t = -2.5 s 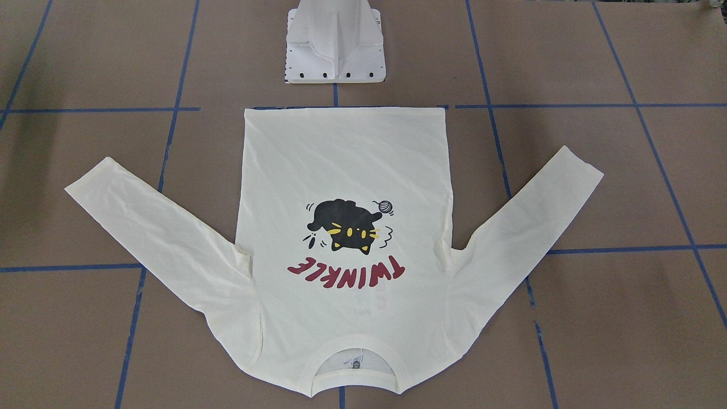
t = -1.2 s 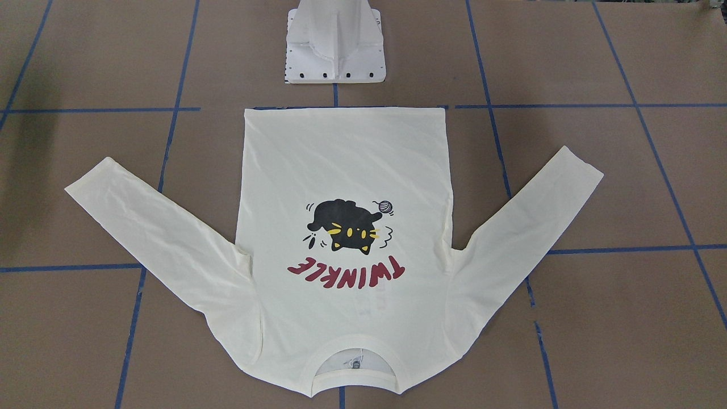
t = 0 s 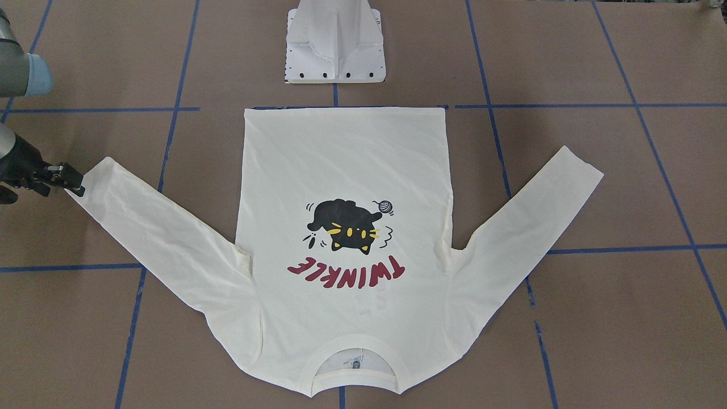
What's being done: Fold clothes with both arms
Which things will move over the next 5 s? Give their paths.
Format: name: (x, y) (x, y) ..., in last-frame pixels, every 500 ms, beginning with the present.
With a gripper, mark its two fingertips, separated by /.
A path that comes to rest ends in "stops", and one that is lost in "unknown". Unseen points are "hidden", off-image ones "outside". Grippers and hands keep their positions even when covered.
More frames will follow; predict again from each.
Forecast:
white long-sleeved cat shirt: (343, 248) (343, 248) (344, 248) (347, 248) (357, 251) (367, 252) stops
robot's left gripper: outside outside outside outside outside outside outside outside (706, 181)/(667, 175) (634, 193)/(604, 192) (618, 185)/(598, 186)
robot's right gripper: (83, 195)/(49, 195) (75, 194)/(60, 194) (76, 189)/(76, 189) (139, 202)/(138, 202) (268, 234)/(268, 234) (413, 239)/(412, 239) (468, 222)/(468, 222) (476, 222)/(474, 222) (511, 203)/(472, 207) (389, 200)/(346, 202) (328, 203)/(288, 204)

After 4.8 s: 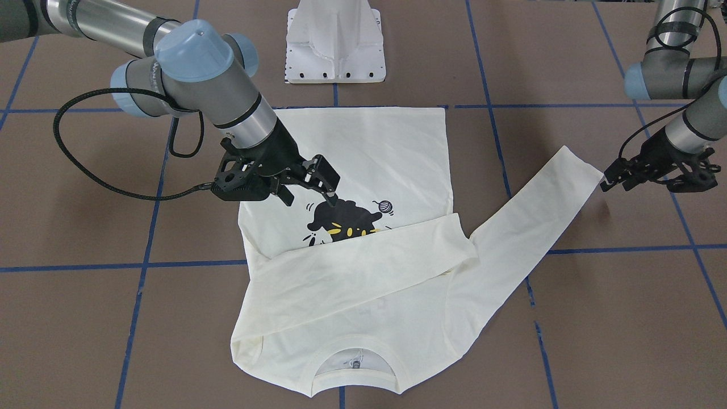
white long-sleeved cat shirt: (370, 250) (370, 250) (370, 250) (370, 250) (370, 250) (366, 250) (359, 250) (352, 250) stops
robot's left gripper: (624, 189)/(602, 189) (613, 179)/(594, 179) (609, 176)/(593, 176) (604, 174)/(590, 174) (593, 174)/(592, 174) (544, 161)/(544, 161) (435, 197)/(434, 197) (301, 232)/(300, 232) (251, 242)/(250, 242) (237, 251)/(235, 251) (244, 235)/(215, 232)
robot's right gripper: (335, 204)/(294, 204) (326, 203)/(285, 203) (325, 203)/(285, 203) (323, 203)/(283, 203) (319, 204)/(280, 204) (280, 193)/(242, 195) (165, 189)/(127, 191) (98, 187)/(59, 189) (67, 183)/(28, 185) (64, 182)/(25, 184) (75, 180)/(37, 180)

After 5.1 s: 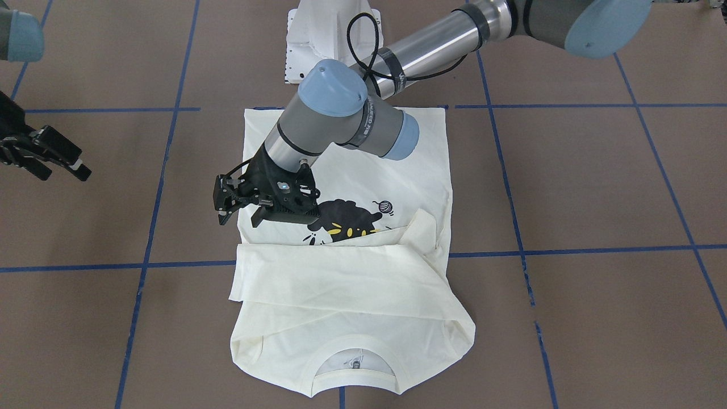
robot's left gripper: (252, 226)/(222, 223) (328, 192)/(304, 188) (391, 175)/(370, 171) (396, 175)/(374, 172) (396, 176)/(375, 173) (396, 176)/(375, 173) (399, 176)/(378, 172) (444, 154)/(425, 155) (458, 126)/(442, 129) (452, 116)/(438, 119) (450, 113)/(436, 116)
robot's right gripper: (88, 178)/(51, 178) (204, 150)/(172, 145) (256, 119)/(230, 113) (261, 116)/(240, 110) (260, 117)/(239, 111) (255, 115)/(246, 112) (252, 105)/(252, 104) (253, 95)/(253, 95) stops

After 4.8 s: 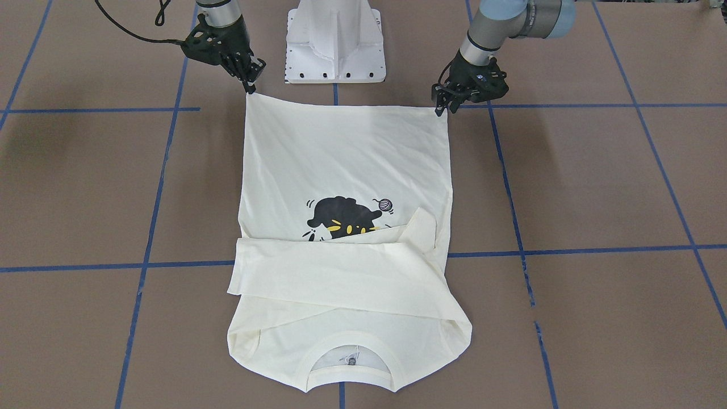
white long-sleeved cat shirt: (346, 244) (346, 244) (346, 244) (345, 237) (344, 229) (342, 219) (342, 236) (342, 253) (342, 266) (344, 272) (345, 272)
robot's left gripper: (450, 113)/(436, 116) (449, 113)/(437, 116) (446, 114)/(440, 115) (438, 106)/(437, 106) (427, 78)/(426, 78) (422, 70)/(421, 70) (428, 123)/(428, 123) (443, 194)/(443, 194) (454, 249)/(454, 249) (471, 286)/(471, 287) (472, 296)/(472, 297)
robot's right gripper: (252, 94)/(252, 94) (253, 94)/(252, 94) (253, 94)/(252, 94) (251, 94)/(251, 94) (245, 79)/(245, 79) (240, 80)/(240, 80) (235, 138)/(235, 137) (217, 212)/(216, 212) (212, 268)/(211, 267) (213, 308)/(213, 308) (217, 310)/(216, 310)

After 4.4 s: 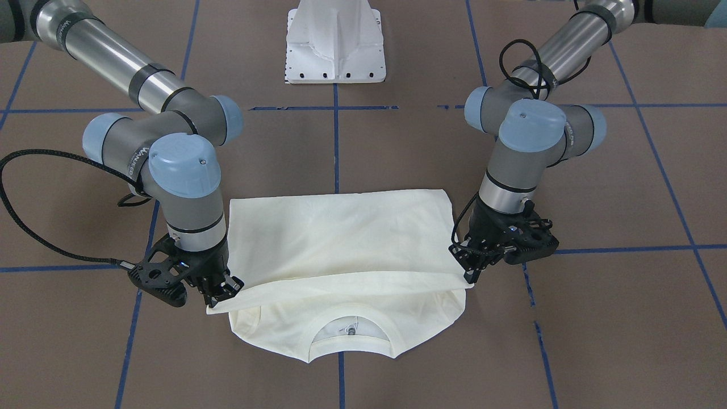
white long-sleeved cat shirt: (344, 272) (345, 272) (345, 273) (344, 273) (344, 273) (344, 273) (336, 264) (324, 254) (294, 212) (268, 174) (265, 171)
robot's left gripper: (470, 280)/(469, 281) (473, 296)/(472, 296) (473, 296)/(470, 297) (474, 277)/(454, 281) (472, 271)/(451, 275) (474, 270)/(453, 274) (476, 270)/(455, 274) (478, 268)/(457, 272) (471, 266)/(450, 269) (454, 246)/(428, 244) (446, 211)/(416, 209)
robot's right gripper: (213, 304)/(212, 303) (216, 312)/(215, 311) (223, 307)/(219, 305) (234, 247)/(220, 241) (240, 211)/(224, 202) (239, 213)/(224, 204) (234, 210)/(233, 209) (232, 194)/(232, 194) (216, 116)/(215, 116) (223, 57)/(222, 57) (237, 65)/(215, 57)

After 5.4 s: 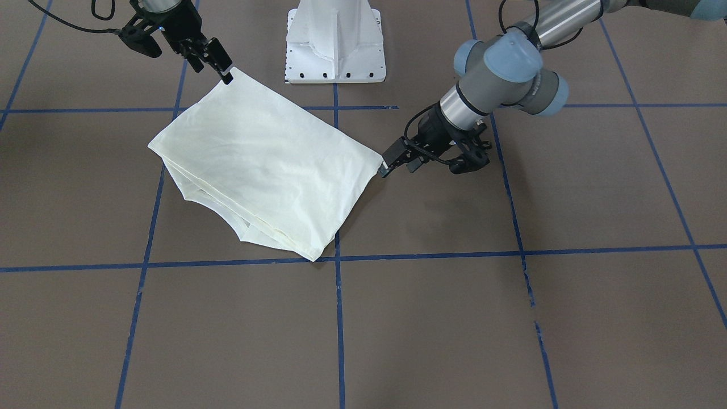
white long-sleeved cat shirt: (264, 168) (264, 168) (264, 168) (264, 168) (264, 168) (264, 168) (264, 168) (264, 168) (273, 170) (293, 180) (308, 191)
robot's left gripper: (408, 172)/(381, 176) (387, 157)/(365, 162) (381, 156)/(364, 160) (378, 160)/(372, 162) (388, 171)/(388, 171) (389, 165)/(372, 169) (388, 157)/(363, 165) (381, 157)/(364, 163) (378, 163)/(377, 163) (403, 185)/(402, 185) (408, 251)/(407, 251)
robot's right gripper: (229, 84)/(202, 74) (227, 106)/(202, 94) (228, 110)/(202, 98) (227, 111)/(201, 98) (227, 111)/(202, 99) (227, 111)/(202, 99) (227, 112)/(201, 100) (227, 113)/(201, 100) (227, 112)/(202, 100) (227, 113)/(201, 100) (234, 113)/(209, 102)

